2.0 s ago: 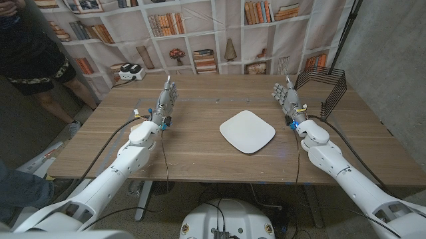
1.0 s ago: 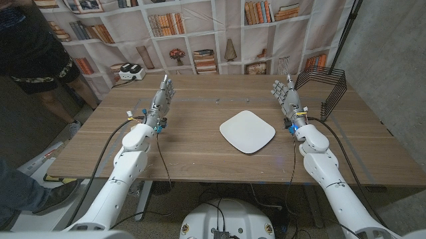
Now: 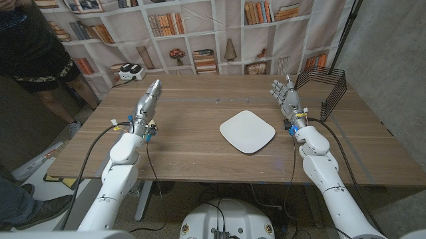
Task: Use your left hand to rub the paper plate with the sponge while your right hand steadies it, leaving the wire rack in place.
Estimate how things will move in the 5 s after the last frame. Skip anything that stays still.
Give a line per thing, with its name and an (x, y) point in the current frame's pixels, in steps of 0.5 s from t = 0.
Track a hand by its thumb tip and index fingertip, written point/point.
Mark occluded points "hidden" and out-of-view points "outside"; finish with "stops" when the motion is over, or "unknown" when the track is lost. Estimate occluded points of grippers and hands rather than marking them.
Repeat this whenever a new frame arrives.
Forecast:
left robot hand: (158, 80)/(160, 82) (154, 82)/(148, 80) (154, 88)/(144, 82) (153, 95)/(138, 86) (151, 101)/(132, 90) (150, 106)/(129, 94) (149, 111)/(131, 97) (150, 116)/(133, 99) (149, 120)/(134, 101) (148, 124)/(134, 103) (148, 127)/(136, 106)

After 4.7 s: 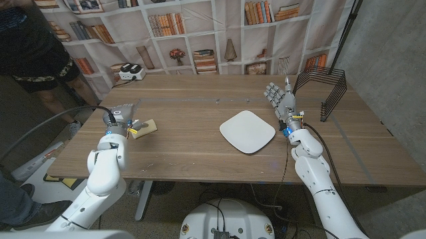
yellow sponge: (144, 129) (144, 129) (144, 129) (144, 129) (144, 129) (144, 129) (144, 129) (145, 129) (145, 128) (143, 125) (143, 120)
left robot hand: (148, 125)/(134, 104) (148, 129)/(138, 108) (148, 131)/(139, 110) (148, 131)/(140, 113) (148, 132)/(140, 115) (147, 133)/(140, 117) (147, 134)/(140, 119) (149, 135)/(141, 121) (149, 132)/(143, 122) (145, 129)/(141, 120) (144, 124)/(140, 114)
right robot hand: (287, 77)/(271, 83) (288, 78)/(272, 84) (287, 79)/(272, 85) (285, 79)/(271, 86) (284, 80)/(270, 87) stops

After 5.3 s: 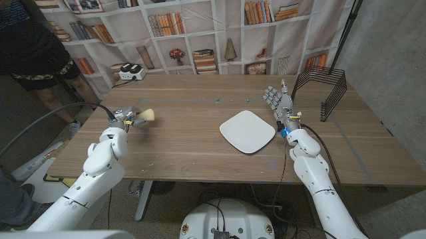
yellow sponge: (144, 117) (148, 110) (156, 105) (164, 100) (175, 95) (187, 91) (195, 89) (200, 88) (206, 89) (211, 91) (216, 92)
left robot hand: (146, 121)/(140, 111) (149, 115)/(142, 105) (157, 110)/(152, 100) (165, 106)/(162, 95) (176, 101)/(173, 90) (188, 97)/(185, 85) (196, 94)/(194, 82) (201, 94)/(199, 82) (206, 94)/(205, 82) (211, 95)/(212, 83) (215, 98)/(216, 84)
right robot hand: (283, 80)/(270, 87) (288, 81)/(274, 88) (294, 82)/(279, 88) (300, 82)/(283, 88) (307, 82)/(287, 87) (311, 79)/(289, 83) (308, 79)/(289, 81) (299, 82)/(286, 79) (284, 91)/(280, 83) (271, 100)/(272, 89) (261, 109)/(264, 97)

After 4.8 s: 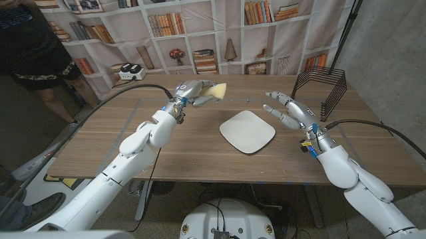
yellow sponge: (214, 92) (218, 94) (220, 96) (224, 99) (229, 102) (233, 106) (234, 111) (235, 116) (237, 123) (240, 128) (240, 129)
left robot hand: (214, 97)/(215, 84) (216, 99)/(217, 85) (218, 101)/(220, 88) (223, 104)/(225, 91) (227, 106)/(230, 94) (231, 112)/(235, 99) (231, 117)/(235, 104) (232, 120)/(236, 109) (233, 124)/(239, 114) (236, 127)/(242, 116) (240, 127)/(243, 116)
right robot hand: (264, 106)/(266, 94) (258, 114)/(260, 102) (253, 120)/(257, 109) (251, 124)/(256, 113) (250, 128)/(255, 117) (250, 129)/(255, 118) (251, 128)/(256, 118) (252, 129)/(257, 119) stops

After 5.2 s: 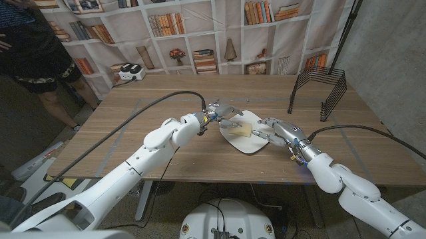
left robot hand: (242, 125)/(243, 115) (244, 123)/(241, 112) (245, 118)/(240, 105) (245, 116)/(240, 103) (246, 116)/(240, 103) (246, 118)/(240, 106) (245, 122)/(238, 110) (244, 125)/(236, 117) (243, 128)/(234, 121) stops
right robot hand: (253, 131)/(258, 121) (253, 135)/(258, 123) (254, 137)/(260, 127) (254, 140)/(260, 130) (253, 142)/(259, 132) (251, 143)/(257, 133) stops

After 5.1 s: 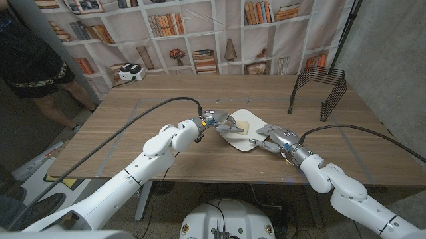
yellow sponge: (236, 127) (237, 127) (240, 128) (241, 129) (242, 129) (243, 129) (245, 131) (251, 129) (246, 127) (239, 125) (239, 126)
white paper plate: (244, 129) (244, 129) (244, 129) (245, 129) (246, 129) (247, 129) (247, 129) (252, 129) stops
left robot hand: (244, 131)/(236, 124) (244, 132)/(236, 126) (248, 135)/(240, 129) (254, 134)/(247, 128) (255, 135)/(247, 129) (254, 139)/(246, 131) (256, 140)/(248, 133) (261, 139)/(254, 132) (257, 138)/(249, 130) (250, 135)/(242, 128) (250, 136)/(242, 129)
right robot hand: (250, 140)/(256, 131) (250, 140)/(256, 131) (250, 139)/(256, 131) (250, 139)/(257, 131) (252, 140)/(258, 131) (252, 140)/(258, 131) (253, 140)/(259, 131) (257, 139)/(264, 130) stops

